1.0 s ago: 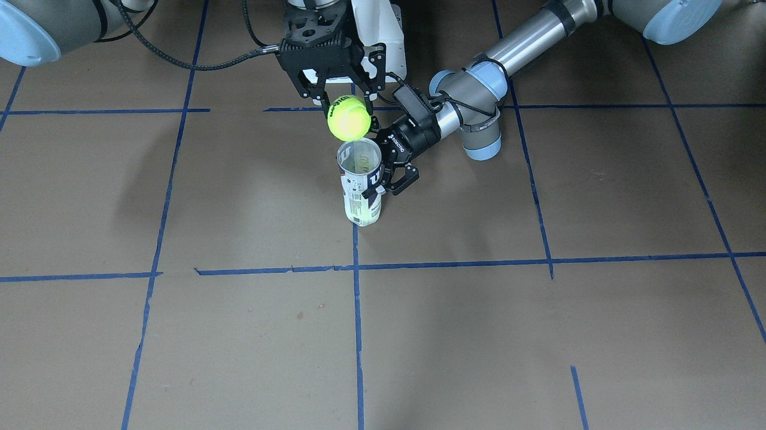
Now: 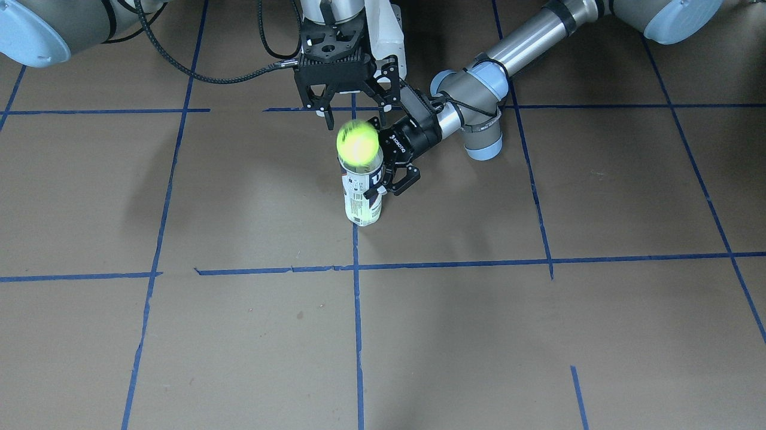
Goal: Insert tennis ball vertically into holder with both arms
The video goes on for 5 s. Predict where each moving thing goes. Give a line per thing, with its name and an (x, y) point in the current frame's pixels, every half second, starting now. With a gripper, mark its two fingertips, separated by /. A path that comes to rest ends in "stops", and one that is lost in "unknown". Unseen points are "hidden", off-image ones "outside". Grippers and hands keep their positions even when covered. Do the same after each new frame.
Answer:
yellow tennis ball: (358, 143) (361, 169) (363, 188) stops
robot's left gripper: (362, 199)/(338, 165) (363, 199)/(339, 166) (364, 199)/(338, 163) (361, 193)/(335, 156) (359, 187)/(332, 149) (364, 190)/(336, 152) (362, 183)/(333, 144) (361, 167)/(330, 127) (380, 185)/(348, 145) (459, 229)/(418, 185) (596, 260)/(542, 218)
robot's right gripper: (387, 119)/(330, 124) (386, 118)/(330, 124) (385, 118)/(328, 124) (385, 117)/(328, 124) (384, 118)/(327, 124) (382, 117)/(325, 125) (365, 115)/(305, 125) (289, 131)/(224, 144) (148, 167)/(74, 185) outside outside

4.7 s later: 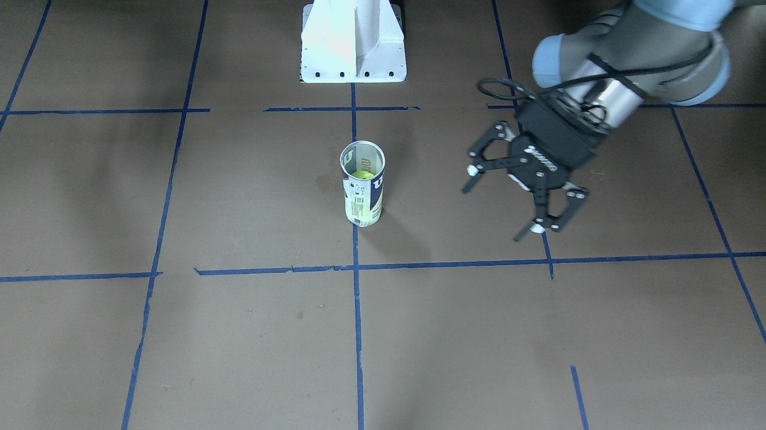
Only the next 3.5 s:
robot's left gripper: (503, 238)/(456, 194) (647, 264)/(590, 225) outside/(747, 214) outside outside stops

